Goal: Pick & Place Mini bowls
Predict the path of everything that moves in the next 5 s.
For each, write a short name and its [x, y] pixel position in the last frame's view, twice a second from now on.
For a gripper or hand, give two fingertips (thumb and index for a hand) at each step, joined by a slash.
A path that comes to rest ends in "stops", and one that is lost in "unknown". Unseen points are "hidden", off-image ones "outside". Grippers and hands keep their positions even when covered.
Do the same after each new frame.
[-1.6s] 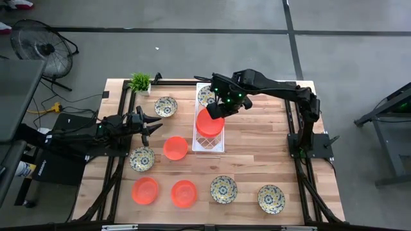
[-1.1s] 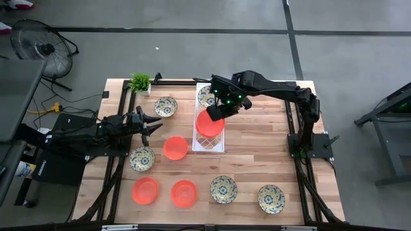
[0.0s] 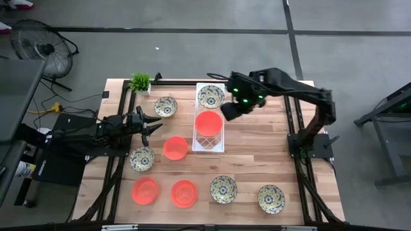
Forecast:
blue and yellow patterned bowl: [272, 199] [272, 199] [272, 199] [272, 199] [272, 199] [272, 199] [272, 198] [269, 197] [266, 192] [260, 173] [251, 144]
robot's right gripper: [231, 117]/[234, 115] [248, 132]/[250, 130] [272, 173]/[275, 170] [283, 191]/[286, 189] [278, 193]/[285, 190] [276, 194]/[281, 191] [276, 192]/[280, 190] [275, 190]/[275, 189] [273, 186]/[273, 186] [269, 176]/[269, 176] [258, 136]/[258, 136]

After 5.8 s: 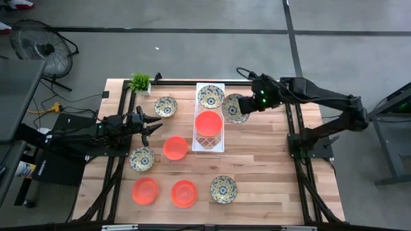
blue and yellow patterned bowl: [236, 108] [222, 97] [209, 87] [210, 91] [210, 94] stops
robot's right gripper: [243, 108]/[244, 108] [230, 96]/[230, 96] [218, 89]/[218, 89] [218, 94]/[218, 94] [223, 96]/[223, 96] [219, 98]/[221, 98] [216, 96]/[221, 97] [215, 92]/[220, 92] [221, 88]/[226, 88] [229, 91]/[229, 91] [228, 101]/[228, 101]

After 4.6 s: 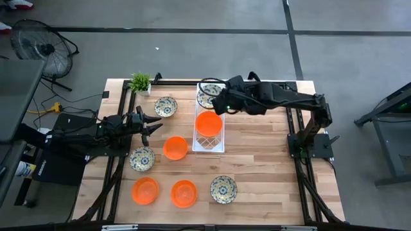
robot's right gripper: [229, 92]/[229, 92] [226, 102]/[226, 102] [221, 98]/[221, 98] [220, 97]/[220, 97] [222, 95]/[222, 95] [243, 126]/[243, 126] [251, 163]/[251, 163] [233, 183]/[236, 182] [234, 186]/[238, 184] [234, 187]/[238, 184] [233, 190]/[236, 188]

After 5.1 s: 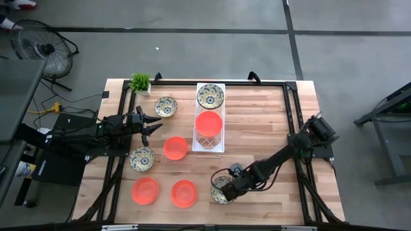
blue and yellow patterned bowl: [223, 189] [224, 190] [225, 192] [225, 191] [227, 193] [226, 188] [224, 164] [217, 134] [208, 110] [208, 100] [209, 91]
robot's right gripper: [232, 191]/[236, 189] [232, 189]/[234, 188] [233, 189]/[233, 189] [233, 188]/[233, 188] [235, 189]/[235, 189] [232, 183]/[232, 183] [232, 157]/[232, 157] [224, 131]/[224, 131] [214, 103]/[214, 103] [215, 85]/[215, 85] [215, 87]/[216, 87]

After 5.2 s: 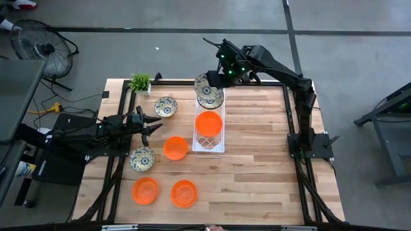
blue and yellow patterned bowl: [209, 87] [210, 91] [210, 94] stops
human hand: [209, 228]/[214, 226] [210, 226]/[217, 221] [211, 224]/[217, 218] [211, 224]/[217, 218] [211, 225]/[217, 218] [211, 227]/[218, 223] outside outside outside outside outside
robot's right gripper: [217, 88]/[217, 88] [219, 92]/[219, 92] [219, 93]/[219, 93] [220, 93]/[221, 93] [216, 92]/[221, 92] [217, 90]/[221, 90] [231, 86]/[237, 85] [231, 95]/[236, 93] [236, 116]/[240, 112] [243, 150]/[246, 145] [227, 155]/[228, 149]

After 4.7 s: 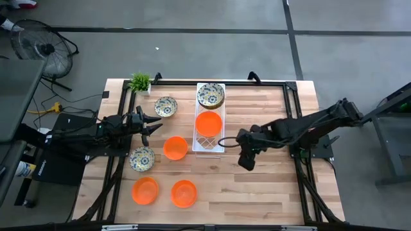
orange plastic bowl: [184, 194] [184, 194] [184, 194] [184, 194] [184, 194] [184, 194] [187, 198] [189, 198] [199, 170] [211, 128] [212, 115]
robot's right gripper: [239, 155]/[241, 150] [225, 161]/[227, 157] [219, 185]/[223, 183] [206, 190]/[210, 188] [195, 194]/[199, 192] [193, 194]/[197, 192] [196, 194]/[196, 194] [197, 196]/[197, 196] [209, 165]/[209, 165] [223, 121]/[223, 121] [224, 108]/[224, 108]

